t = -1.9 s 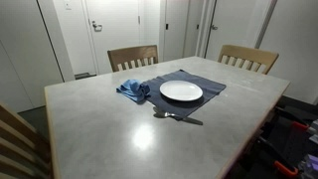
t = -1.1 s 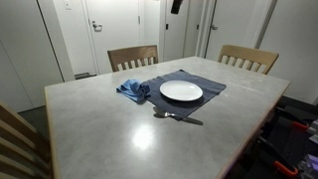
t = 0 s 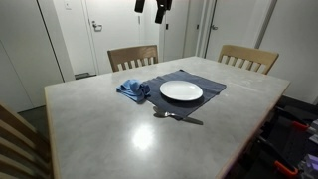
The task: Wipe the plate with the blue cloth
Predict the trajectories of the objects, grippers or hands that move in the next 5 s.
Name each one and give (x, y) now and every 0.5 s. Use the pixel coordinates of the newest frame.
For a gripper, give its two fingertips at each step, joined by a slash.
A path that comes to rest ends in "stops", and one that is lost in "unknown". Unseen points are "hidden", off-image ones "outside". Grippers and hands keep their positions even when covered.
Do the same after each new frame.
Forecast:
gripper: (157, 22)/(140, 12) (148, 41)/(133, 37) (137, 49)/(121, 46) (133, 52)/(117, 50) (133, 57)/(117, 55) (132, 57)/(116, 55) (133, 59)/(117, 58) (135, 69)/(120, 71) (146, 76)/(132, 82) (146, 79)/(131, 85) (145, 84)/(130, 90)

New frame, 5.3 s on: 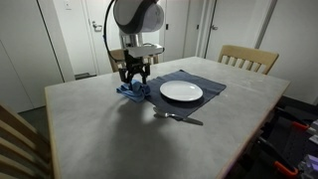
blue cloth: (134, 90) (134, 90) (134, 86) (134, 80) (135, 74) (138, 69) (142, 64) (155, 77) (165, 90) (173, 99) (178, 96)
gripper: (144, 85)/(131, 90) (138, 85)/(133, 86) (136, 90)/(135, 90) (138, 85)/(138, 86) (137, 68)/(136, 68) (144, 53)/(143, 53) (147, 57)/(146, 57) (159, 70)/(158, 70) (168, 83)/(167, 83) (179, 99)/(178, 99) (183, 97)/(182, 97)

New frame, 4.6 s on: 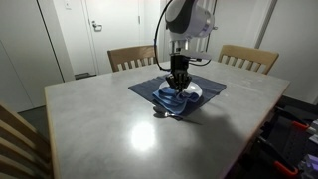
blue cloth: (174, 100) (180, 95) (171, 90) (166, 89) (179, 89) (174, 88) (178, 90) (181, 92) (172, 89) (163, 91) (162, 87)
gripper: (180, 99)/(179, 99) (183, 96)/(182, 96) (176, 89)/(175, 89) (170, 92)/(169, 92) (185, 90)/(184, 91) (178, 90)/(177, 90) (176, 96)/(175, 96) (187, 94)/(186, 94) (176, 88)/(175, 88) (169, 93)/(168, 93) (185, 92)/(184, 92)

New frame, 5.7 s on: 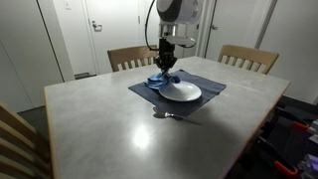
blue cloth: (161, 81) (148, 86) (135, 91) stops
gripper: (166, 77)/(165, 77) (141, 73)/(140, 73) (137, 89)/(137, 89) (140, 90)/(133, 92) (140, 90)/(133, 92) (144, 82)/(132, 84) (148, 70)/(133, 71) (150, 69)/(135, 69) (151, 72)/(136, 73) stops

